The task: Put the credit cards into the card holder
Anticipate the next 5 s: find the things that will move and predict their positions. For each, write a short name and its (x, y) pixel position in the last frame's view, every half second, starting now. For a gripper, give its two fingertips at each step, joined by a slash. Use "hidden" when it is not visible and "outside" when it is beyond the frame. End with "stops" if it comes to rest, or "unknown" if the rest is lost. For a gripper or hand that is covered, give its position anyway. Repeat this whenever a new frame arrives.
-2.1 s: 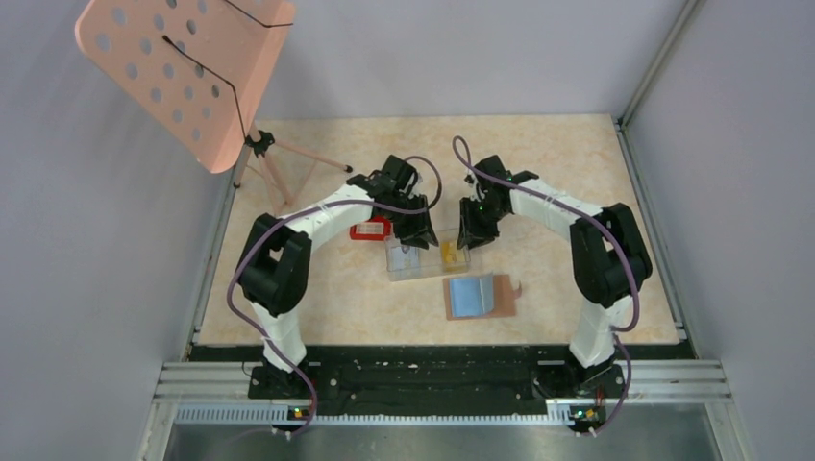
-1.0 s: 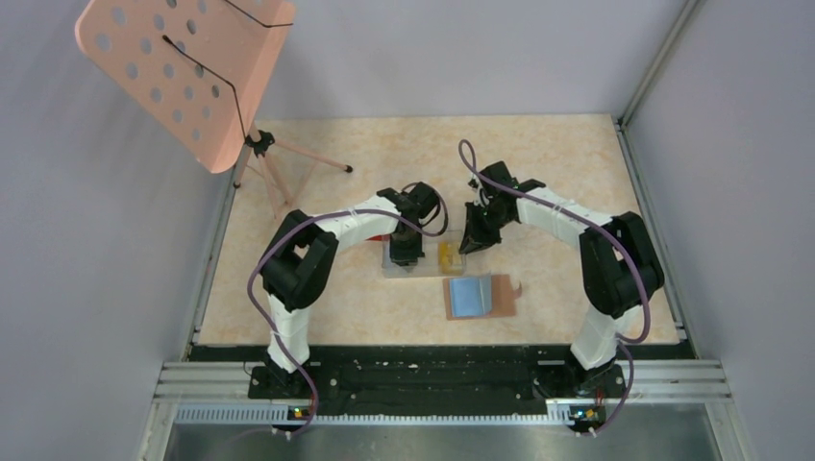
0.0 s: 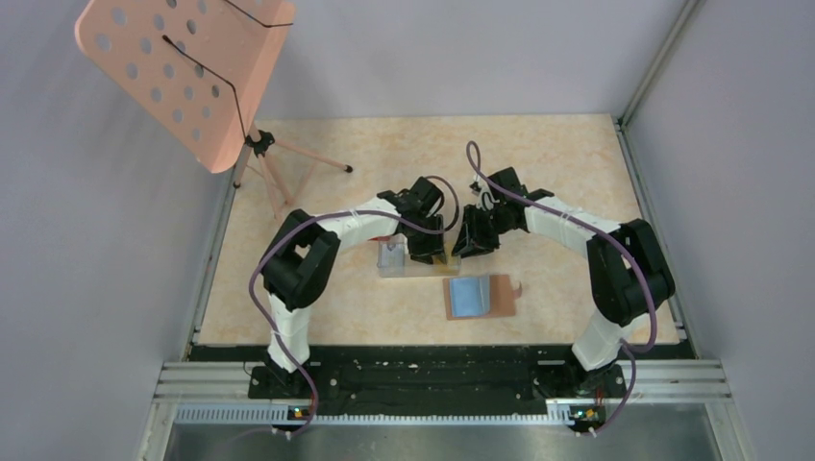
robot's left gripper: (432, 262)/(444, 260) (431, 266)/(441, 264) (437, 264)/(440, 264) (436, 262)/(440, 262) (438, 259)/(441, 259) (448, 253)/(451, 253) (447, 256)/(447, 256) (443, 253)/(443, 253) (426, 260)/(441, 257) (435, 264)/(435, 264) (436, 261)/(436, 261)

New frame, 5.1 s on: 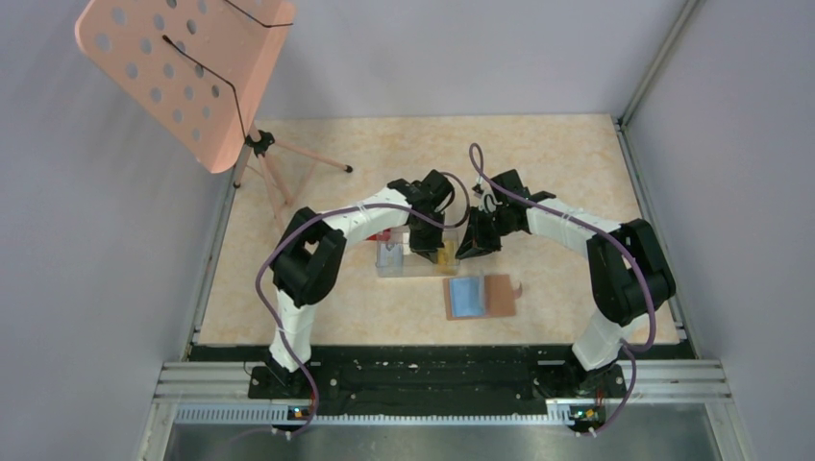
yellow credit card: (446, 256) (448, 256) (448, 256) (450, 253) (450, 253) (448, 254) (447, 255) (446, 256) (446, 255) (447, 245) (448, 234)
robot's left gripper: (436, 261)/(436, 261) (438, 260)/(439, 260) (453, 256)/(453, 256) (447, 252)/(447, 252) (433, 257)/(447, 256) (427, 264)/(436, 264) (436, 263)/(436, 263) (436, 263)/(440, 263) (437, 261)/(437, 261) (449, 253)/(454, 254) (449, 256)/(449, 256)

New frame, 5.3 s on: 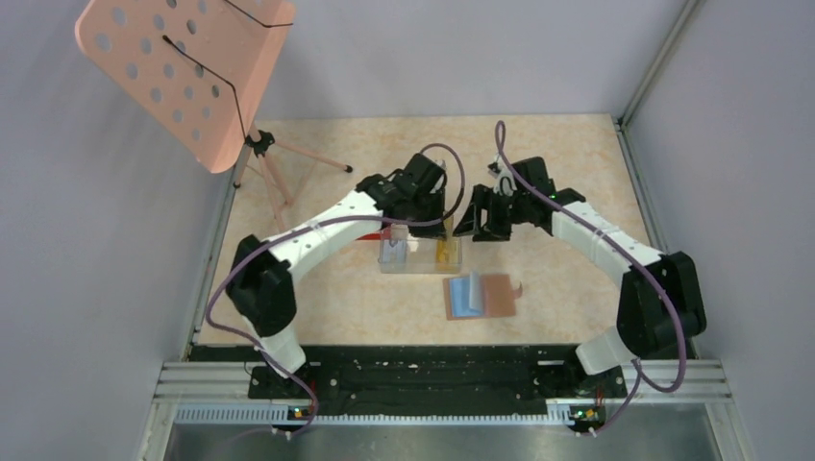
yellow credit card: (448, 227) (464, 233) (475, 237) (475, 234) (479, 248) (483, 262) (488, 276) (470, 273) (475, 276) (492, 282) (501, 295)
clear plastic box: (420, 251) (420, 251) (420, 251) (420, 251) (421, 239) (422, 227) (423, 214) stops
small red tray: (371, 229) (371, 229) hidden hidden hidden hidden hidden hidden hidden (363, 213) (363, 213)
robot's left gripper: (445, 238)/(445, 238) (465, 243)/(465, 243) (469, 243)/(469, 243) (464, 243)/(469, 242) (427, 284)/(435, 283) (433, 275)/(435, 275) (436, 251)/(438, 251) (430, 256)/(436, 256) (420, 269)/(425, 268) (431, 279)/(436, 278) (445, 287)/(449, 287)
robot's right gripper: (455, 233)/(473, 238) (470, 230)/(474, 235) (472, 236)/(473, 239) (474, 236)/(474, 236) (482, 255)/(482, 255) (492, 271)/(492, 271) (489, 277)/(489, 277) (472, 276)/(472, 276) (462, 277)/(462, 277) (492, 278)/(492, 278) (501, 296)/(501, 296)

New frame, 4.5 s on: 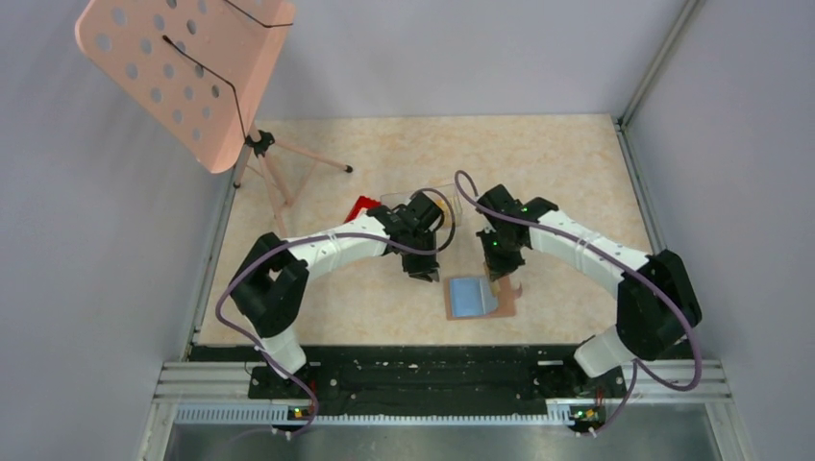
robot's left gripper: (433, 279)/(438, 279) (445, 288)/(449, 288) (445, 297)/(449, 297) (446, 298)/(447, 298) stops
robot's right gripper: (494, 277)/(494, 277) (500, 294)/(500, 294) (485, 287)/(485, 287) (490, 290)/(490, 290) (490, 293)/(490, 293) (490, 292)/(490, 292) (488, 293)/(488, 293) (486, 295)/(486, 295) (482, 296)/(483, 296) stops

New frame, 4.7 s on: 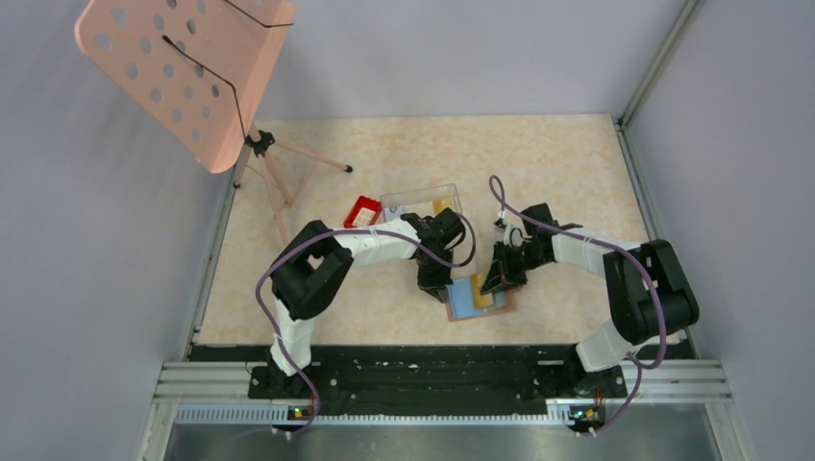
yellow credit card: (481, 290) (480, 294) (479, 298) (480, 299) (479, 299) (470, 300) (459, 298) stops
robot's left gripper: (445, 301)/(445, 301) (444, 302)/(444, 302) (444, 302)/(444, 302) (444, 302)/(444, 302) (445, 302)/(445, 302) (446, 303)/(446, 303) (441, 300)/(441, 300) (436, 284)/(449, 284) (446, 287)/(458, 286) (442, 293)/(454, 291) (452, 290)/(452, 290)
robot's right gripper: (482, 292)/(482, 292) (478, 297)/(478, 297) (476, 303)/(478, 303) (475, 303)/(487, 305) (477, 302)/(495, 304) (474, 299)/(480, 300) (465, 297)/(466, 297) (461, 291)/(469, 293) (467, 298)/(467, 298) stops

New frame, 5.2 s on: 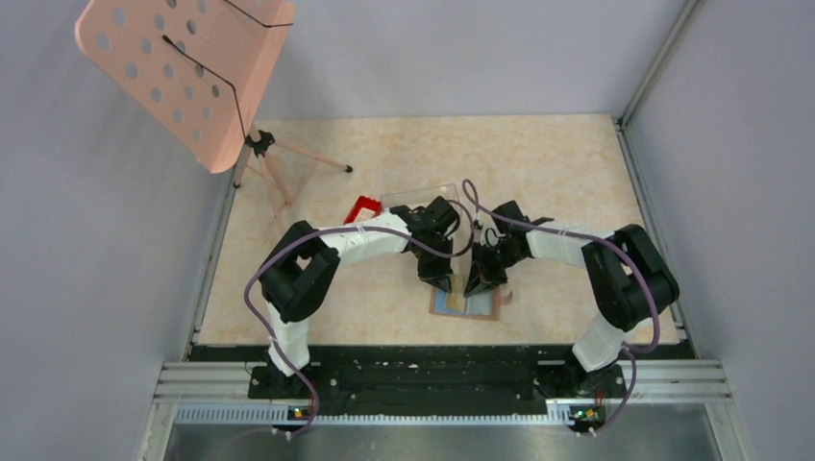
robot's left gripper: (449, 290)/(449, 290) (428, 291)/(440, 291) (429, 290)/(444, 291) (426, 295)/(438, 296) (433, 290)/(439, 291) (445, 290)/(445, 290) (439, 287)/(442, 287) (459, 290)/(471, 289) (466, 295)/(479, 294) (439, 258)/(452, 254) (412, 250)/(424, 243)
robot's right gripper: (465, 294)/(465, 294) (462, 284)/(462, 284) (464, 280)/(464, 280) (457, 294)/(457, 295) (454, 298)/(455, 299) (455, 297)/(456, 297) (464, 273)/(464, 273) (472, 266)/(472, 266) (475, 267)/(476, 267) (466, 232)/(468, 232) (455, 201)/(464, 203)

